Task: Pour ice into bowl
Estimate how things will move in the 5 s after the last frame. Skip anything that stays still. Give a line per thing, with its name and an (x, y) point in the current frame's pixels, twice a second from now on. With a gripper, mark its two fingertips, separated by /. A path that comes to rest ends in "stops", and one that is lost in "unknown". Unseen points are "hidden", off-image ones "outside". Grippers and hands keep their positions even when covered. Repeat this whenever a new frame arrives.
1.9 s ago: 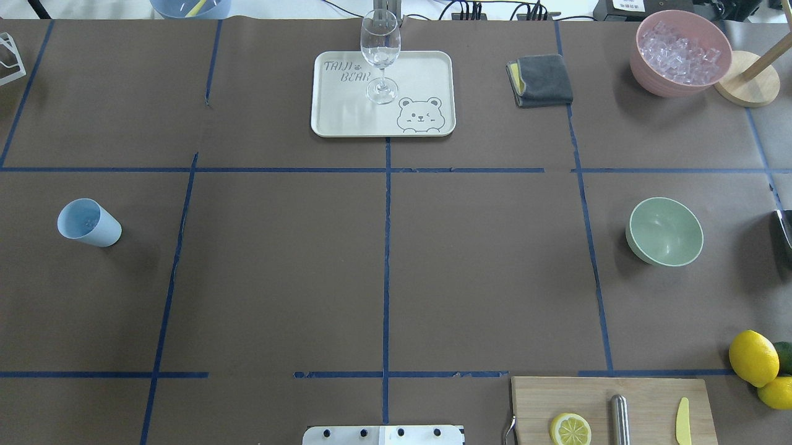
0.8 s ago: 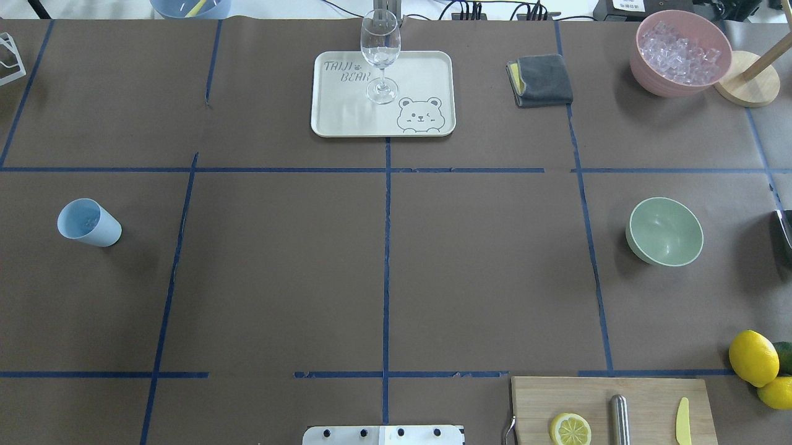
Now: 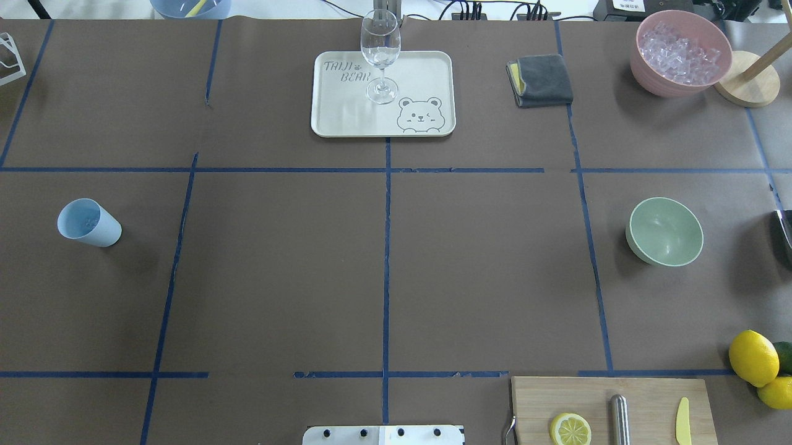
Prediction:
green bowl: (665, 232) (665, 232) (665, 232) (665, 232) (665, 232) (663, 232) (645, 229) (595, 209) (472, 202) (381, 216) (376, 231)
robot's right gripper: outside outside outside (744, 198)/(787, 186) (678, 228)/(721, 219) (673, 236)/(705, 230) (673, 227)/(675, 227) (624, 204)/(626, 204) (502, 200)/(505, 200) (412, 220)/(415, 220) (410, 237)/(412, 237)

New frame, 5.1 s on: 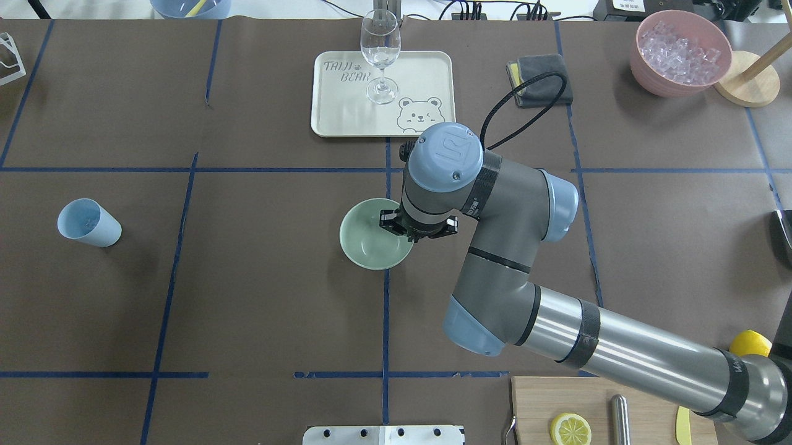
robot's left gripper: outside outside outside outside outside outside outside (22, 185)/(51, 189) (51, 207)/(75, 210) (52, 207)/(78, 212) (29, 179)/(71, 182)
robot's right gripper: (410, 237)/(412, 237) (414, 239)/(416, 239) (408, 225)/(439, 226) (463, 152)/(510, 149) (599, 100)/(644, 90) (738, 122)/(781, 110) (789, 150)/outside outside stops

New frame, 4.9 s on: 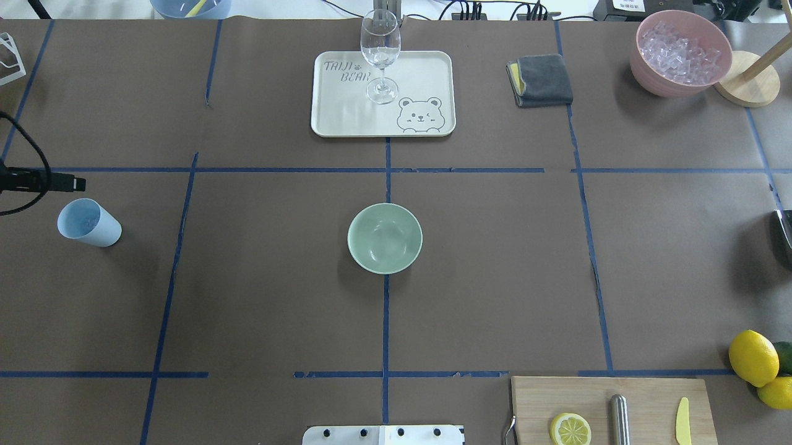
light blue cup: (89, 222) (89, 222) (89, 222) (89, 222) (89, 222) (89, 222) (89, 222) (89, 222) (89, 221) (100, 215) (134, 208)
robot's left gripper: (36, 184)/(77, 188) outside/(31, 160) (19, 176)/(68, 174) (36, 197)/(87, 196) (49, 210)/(98, 208) (58, 214)/(107, 212) (68, 219)/(116, 218) (66, 223)/(114, 221) (72, 219)/(114, 217) (83, 212)/(118, 211) (125, 201)/(160, 209)

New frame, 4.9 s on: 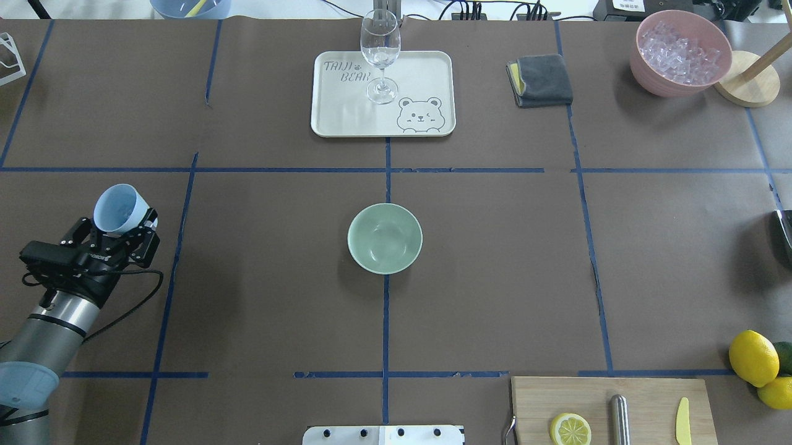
light blue cup: (124, 210) (206, 196) (272, 183) (329, 176) (336, 191) (323, 203) (323, 207) (327, 210) (331, 213) (331, 196) (331, 172)
small portion of ice cubes: hidden (210, 204) (273, 191) (326, 182) hidden hidden hidden hidden (387, 245) stops
robot's left gripper: (117, 203)/(151, 210) (200, 187)/(233, 199) (260, 173)/(294, 190) (312, 159)/(343, 180) (321, 169)/(341, 193) (321, 178)/(325, 200) (323, 188)/(317, 207) (334, 196)/(322, 213) (339, 196)/(326, 213) (331, 186)/(323, 204) (320, 145)/(331, 170)

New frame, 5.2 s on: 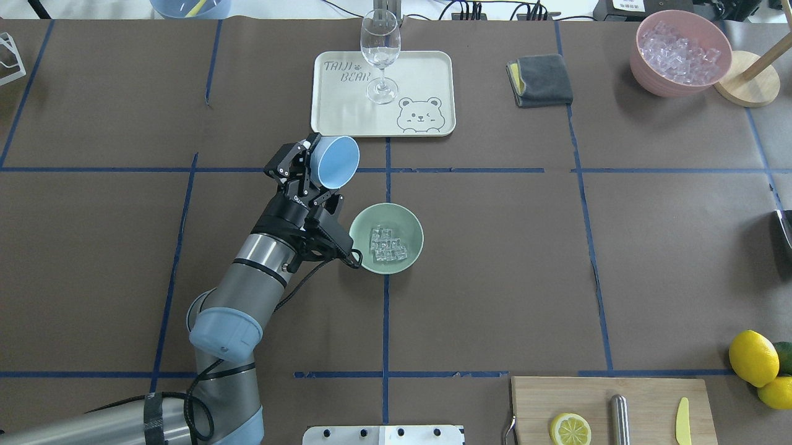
light blue cup: (330, 162) (279, 159) (198, 163) (99, 175) (57, 182) (53, 190) (62, 196) (71, 206) (77, 216) (80, 224) (80, 227)
robot's left gripper: (319, 137)/(339, 164) (288, 141)/(320, 166) (201, 157)/(233, 172) (91, 170)/(126, 178) (42, 175)/(80, 181) (41, 186)/(77, 191) (51, 189)/(85, 193) (60, 201)/(95, 206) (65, 212)/(99, 217) (69, 217)/(103, 222) (58, 217)/(105, 224)

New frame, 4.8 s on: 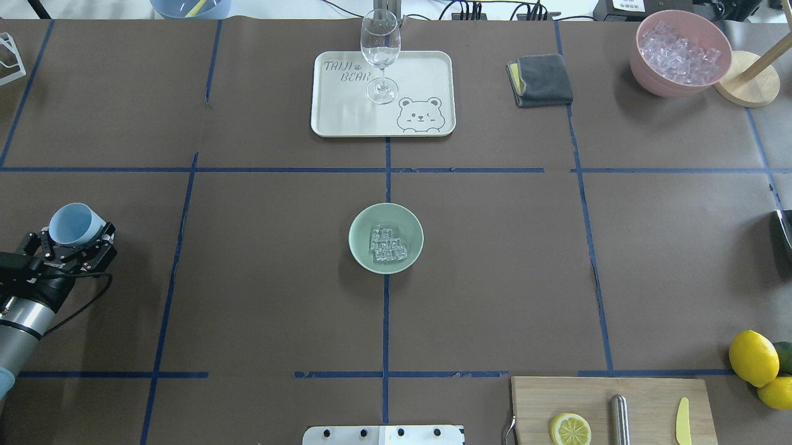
robot's left gripper: (61, 218)/(106, 225) (48, 210)/(96, 215) (43, 198)/(92, 201) (55, 173)/(106, 187) (33, 108)/(83, 139) outside/(2, 97) outside outside outside stops
robot's right gripper: outside outside outside outside outside outside outside outside (781, 163)/outside (659, 176)/(701, 166) (524, 198)/(572, 193)

